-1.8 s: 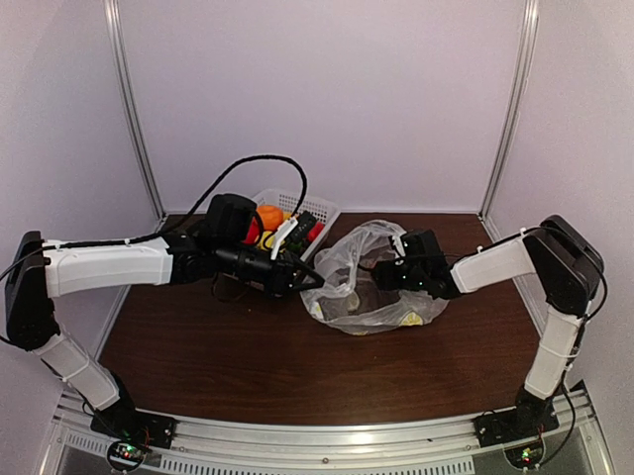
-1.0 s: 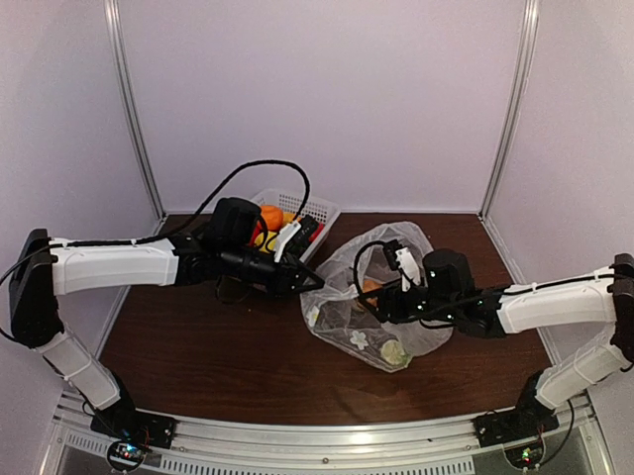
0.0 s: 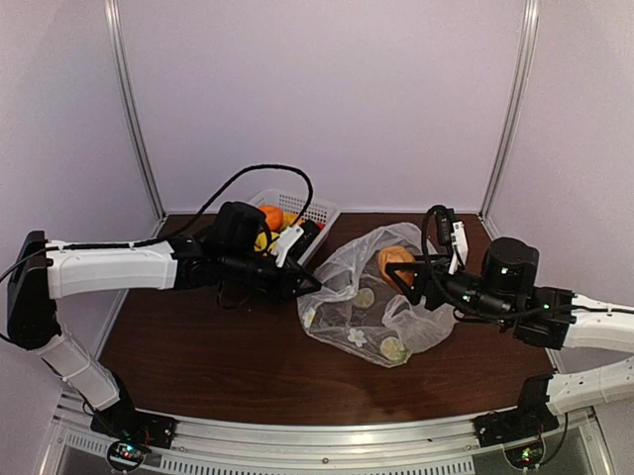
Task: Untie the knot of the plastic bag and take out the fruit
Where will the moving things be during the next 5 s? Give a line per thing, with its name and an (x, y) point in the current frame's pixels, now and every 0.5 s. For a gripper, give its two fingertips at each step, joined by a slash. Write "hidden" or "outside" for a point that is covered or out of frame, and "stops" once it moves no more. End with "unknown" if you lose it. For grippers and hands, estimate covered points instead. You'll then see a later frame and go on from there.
brown fruit: (397, 267) (389, 253) (338, 269) (316, 286) (313, 289) (312, 289) (306, 277) (279, 244) (264, 237) (273, 258) (273, 261)
robot's left gripper: (318, 285)/(320, 287) (285, 236)/(300, 263) (298, 246)/(304, 288) (308, 264)/(311, 311) (311, 269)/(314, 315) (312, 275)/(314, 311) (311, 273)/(314, 306) (262, 221)/(279, 238) (256, 245)/(275, 255) (263, 256)/(281, 265) (262, 256)/(284, 266)
robot's right gripper: (388, 267)/(406, 261) (379, 253)/(396, 245) (325, 272)/(337, 259) (305, 291)/(317, 276) (302, 293)/(314, 280) (300, 292)/(315, 277) (312, 279)/(333, 259) (379, 237)/(410, 226) (397, 243)/(434, 238) (395, 247)/(432, 243) (394, 251)/(432, 248)

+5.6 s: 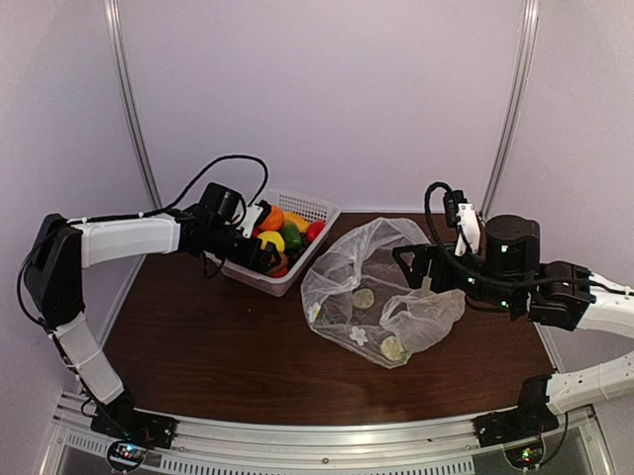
green-yellow fruit: (435, 286) (435, 286) (435, 286) (435, 286) (435, 286) (428, 283) (410, 279) (412, 283) (411, 283) (410, 284) (416, 280)
robot's left gripper: (252, 250)/(280, 262) (245, 238)/(273, 250) (259, 221)/(284, 237) (318, 220)/(339, 241) (324, 249)/(336, 260) (336, 271)/(336, 271) (348, 279)/(348, 279) (345, 278)/(345, 278) (342, 277)/(342, 277) stops
robot's right gripper: (395, 251)/(432, 247) (397, 252)/(435, 249) (423, 253)/(463, 254) (428, 273)/(461, 276) (429, 283)/(445, 284) (432, 272)/(432, 272) (420, 261)/(439, 260) (422, 245)/(444, 243) (412, 289)/(441, 285) (397, 309)/(436, 304) (418, 305)/(426, 304)

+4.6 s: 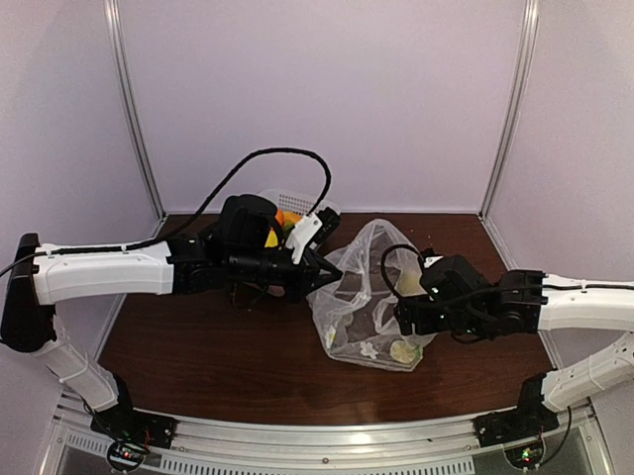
translucent plastic bag: (375, 298) (386, 288) (394, 282) (395, 285) (395, 288) (394, 289) (395, 293) (403, 310) (414, 330) (422, 336) (426, 337)
green-yellow fruit: (410, 284) (419, 278) (425, 274) (421, 275) (417, 275) hidden hidden (409, 293) hidden hidden hidden
robot's left gripper: (340, 275)/(340, 275) (337, 272)/(338, 272) (324, 258)/(325, 258) (328, 265)/(328, 265) (338, 271)/(338, 271) (339, 272)/(339, 272) (346, 283)/(346, 283) (385, 328)/(385, 328) (438, 350)/(437, 386) (363, 239)/(388, 265) (363, 254)/(389, 263)
robot's right gripper: (396, 311)/(434, 306) (429, 303)/(429, 303) (485, 281)/(485, 281) (482, 274)/(497, 279) (438, 270)/(452, 267) (372, 309)/(386, 301) (382, 301)/(396, 296) (390, 284)/(412, 283) (379, 310)/(397, 302) (385, 316)/(405, 308) (390, 309)/(413, 305)

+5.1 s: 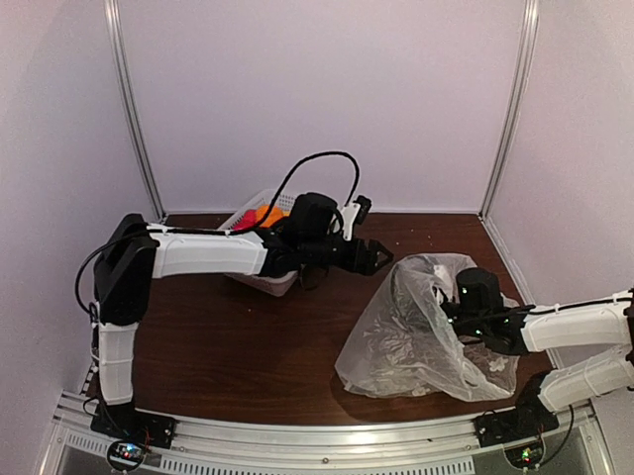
translucent plastic bag: (426, 336) (426, 336) (428, 332) (432, 324) (435, 334) (437, 349) (439, 348) (442, 342) (439, 337) (437, 332) (454, 328)
robot's left gripper: (367, 251)/(393, 259) (393, 254)/(414, 261) (404, 276)/(409, 279) (401, 290)/(404, 292) (382, 295)/(384, 298) (363, 284)/(375, 289) (385, 278)/(401, 282) (395, 295)/(405, 299) (398, 298)/(403, 300) (397, 298)/(400, 299) (377, 290)/(390, 294)
robot's right gripper: (390, 309)/(412, 306) (390, 311)/(411, 307) (401, 304)/(426, 306) (394, 305)/(418, 305) (373, 326)/(388, 318) (382, 338)/(397, 331) (385, 341)/(401, 336) (395, 320)/(417, 319) (385, 316)/(407, 316) (375, 313)/(392, 313) (386, 307)/(402, 307)

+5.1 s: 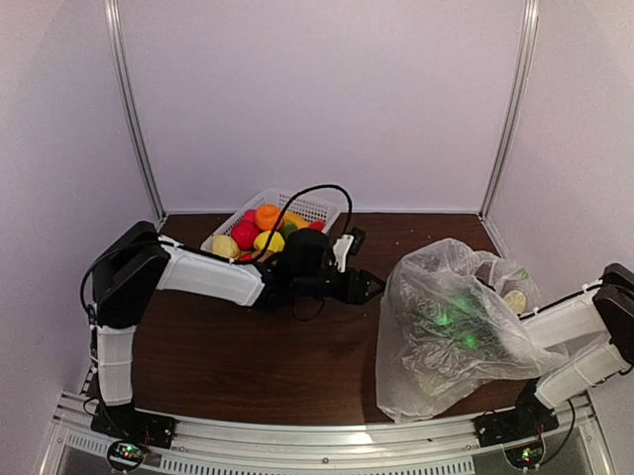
translucent plastic bag: (460, 328) (472, 326) (465, 324) (439, 324) (418, 325) (419, 317) (429, 303) (419, 308) (397, 318) (387, 327) (384, 333)
green-yellow fruit: hidden hidden hidden (405, 323) (415, 324) (427, 314) (438, 296) (414, 294) (398, 313) (388, 323) (383, 330)
robot's left gripper: (369, 282)/(385, 287) (364, 299)/(374, 313) (390, 323)/(399, 337) (360, 323)/(361, 323) (328, 312)/(328, 312) (326, 301)/(326, 301) (327, 302)/(327, 302) (309, 295)/(329, 321) (347, 204)/(373, 233) (392, 240)/(416, 274) (404, 248)/(408, 254)
robot's right gripper: (391, 303)/(407, 303) (402, 302)/(418, 302) (389, 300)/(406, 299) (387, 304)/(405, 302) (402, 328)/(416, 322) (419, 324)/(429, 316) (427, 292)/(436, 289) (398, 288)/(412, 283) (384, 315)/(399, 306) (372, 325)/(388, 314) (369, 331)/(385, 319)

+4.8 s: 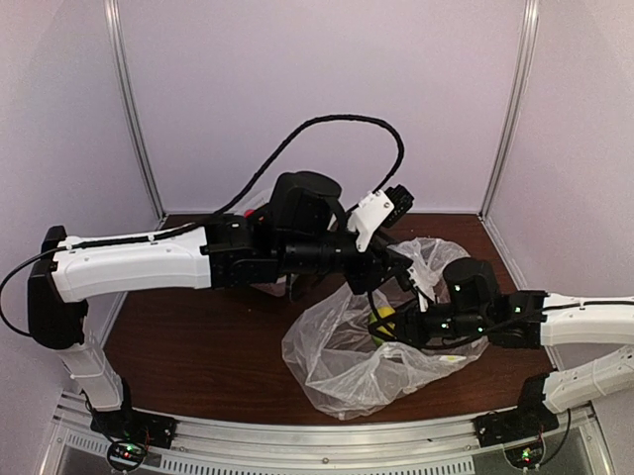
translucent plastic bag: (382, 332) (385, 338) (395, 324) (408, 305) (406, 306) (393, 317) (380, 328) (383, 325) (386, 320) (389, 318) (381, 329)
green-yellow fruit: (383, 327) (384, 341) (401, 312) (429, 276) (431, 279) (413, 292) (394, 305) (400, 306) (408, 306) (414, 306) (402, 311)
robot's left gripper: (398, 246)/(410, 264) (394, 234)/(394, 234) (378, 251)/(378, 251) (352, 274)/(352, 274) (319, 245)/(344, 261) (345, 246)/(362, 280) (361, 287)/(369, 306) (362, 291)/(362, 291) (360, 287)/(360, 287) (349, 277)/(361, 292) (344, 268)/(359, 314)
robot's right gripper: (370, 329)/(386, 318) (367, 351)/(381, 336) (389, 313)/(404, 298) (418, 263)/(437, 255) (412, 288)/(430, 276) (387, 301)/(402, 288) (381, 308)/(390, 295) (389, 311)/(397, 299) (398, 308)/(406, 296) (404, 306)/(412, 295) (389, 310)/(399, 303)

